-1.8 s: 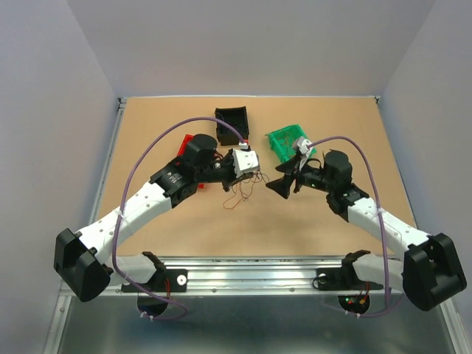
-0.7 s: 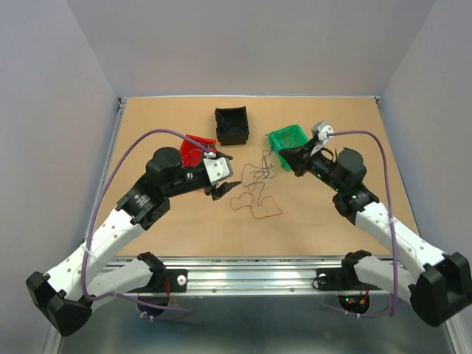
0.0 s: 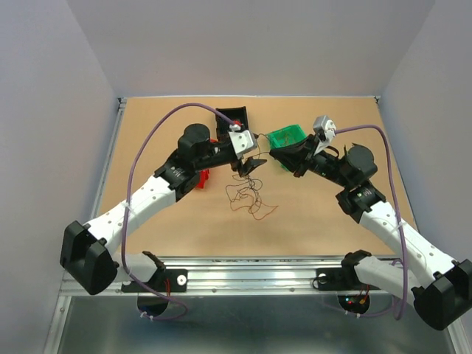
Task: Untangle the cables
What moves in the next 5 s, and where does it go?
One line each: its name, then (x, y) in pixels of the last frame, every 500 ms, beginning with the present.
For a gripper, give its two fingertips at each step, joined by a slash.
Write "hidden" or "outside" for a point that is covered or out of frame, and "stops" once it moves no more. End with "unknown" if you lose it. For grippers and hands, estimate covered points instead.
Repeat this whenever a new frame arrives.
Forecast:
blue-purple cable: (246, 184) (250, 176) (248, 172) (242, 168) (245, 153) (233, 128) (194, 105) (143, 107) (160, 107) (175, 115) (186, 130)
dark brown cable: (251, 176) (254, 174) (249, 175) (241, 175) (244, 167) (241, 160) (228, 151) (287, 202) (278, 188) (266, 193) (258, 209)
robot's left gripper: (258, 137)/(266, 159) (266, 155)/(266, 155) (266, 136)/(266, 136) (261, 132)/(261, 132) (254, 109)/(254, 109) (253, 106)/(253, 106) (174, 59)/(174, 59) (115, 49)/(115, 49) (141, 56)/(141, 56) (163, 82)/(163, 82) (180, 100)/(180, 100)
robot's right gripper: (270, 150)/(270, 150) (269, 150)/(269, 150) (256, 160)/(267, 146) (247, 157)/(247, 156) (242, 182)/(243, 162) (241, 173)/(241, 173) (247, 177)/(247, 177) (284, 198)/(284, 198) (275, 193)/(275, 193) (266, 191)/(266, 191) (265, 192)/(265, 192)

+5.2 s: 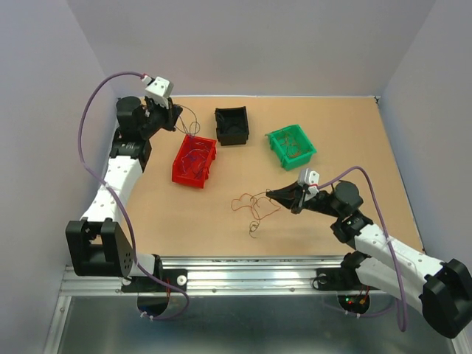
blue-purple cable: (190, 136) (194, 153) (195, 159) stops
dark brown cable: (256, 215) (265, 197) (264, 201) (260, 205) (246, 152) (229, 96) (233, 104) (232, 114) (235, 122) stops
robot's left gripper: (181, 108)/(181, 108) (189, 132)/(189, 132) (197, 156)/(197, 156) (190, 149)/(196, 153) (184, 134)/(196, 141) (183, 139)/(195, 147) (183, 139)/(196, 146) (183, 138)/(196, 146) (183, 138)/(196, 146) (184, 139)/(196, 147) (193, 142)/(205, 151)
robot's right gripper: (265, 193)/(265, 193) (265, 193)/(265, 193) (265, 192)/(265, 192) (263, 187)/(263, 187) (244, 128)/(244, 128) (229, 90)/(229, 90) (233, 98)/(233, 98) (231, 121)/(231, 121) (228, 122)/(234, 120) (228, 123)/(246, 116) (251, 198)/(273, 191)

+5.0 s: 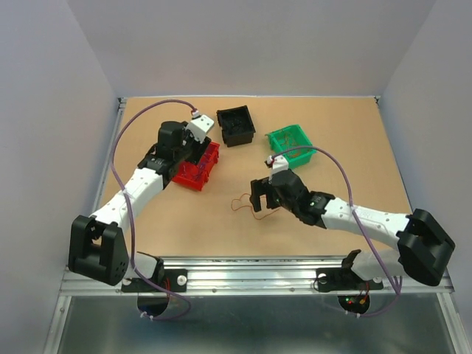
orange cable: (255, 206) (254, 206) (249, 205) (252, 199) (276, 153) (288, 137) (284, 145) (281, 149) stops
robot's left gripper: (192, 141)/(203, 150) (213, 159)/(222, 169) (223, 170)/(229, 180) (221, 171)/(228, 180) (220, 169)/(227, 178) (219, 168)/(226, 177) (219, 167)/(226, 176) (218, 167)/(225, 176) stops
robot's right gripper: (252, 197)/(273, 190) (252, 206)/(275, 202) (246, 204)/(263, 201) (257, 201)/(257, 201) (278, 143)/(278, 143) (291, 129)/(291, 129) (289, 142)/(291, 142) (294, 134)/(303, 136) (264, 157)/(278, 156) (264, 169)/(278, 173) (266, 160)/(277, 165)

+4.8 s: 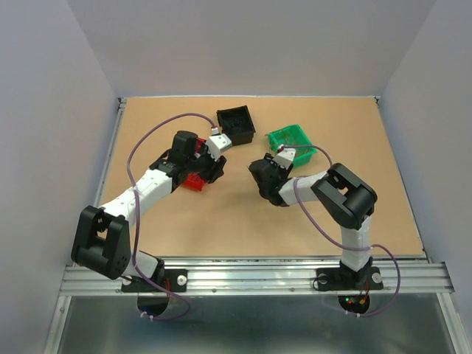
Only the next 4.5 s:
orange cable: (281, 149) hidden (268, 146) (273, 138) (286, 142) (292, 147) (293, 151) stops
robot's left gripper: (216, 165)/(224, 173) (216, 164)/(223, 173) (216, 164)/(223, 173) (216, 165)/(223, 173) (216, 165)/(223, 173) (216, 165)/(223, 174) (216, 165)/(223, 174) (192, 151)/(203, 161) (159, 156)/(181, 168) (153, 159)/(179, 172)
robot's right gripper: (268, 164)/(280, 169) (268, 156)/(276, 160) (271, 156)/(271, 156) (267, 137)/(267, 137) (288, 135)/(288, 135) (291, 151)/(292, 151) (291, 141)/(298, 142) (297, 158)/(317, 160) (304, 179)/(323, 180) (304, 178)/(322, 178)

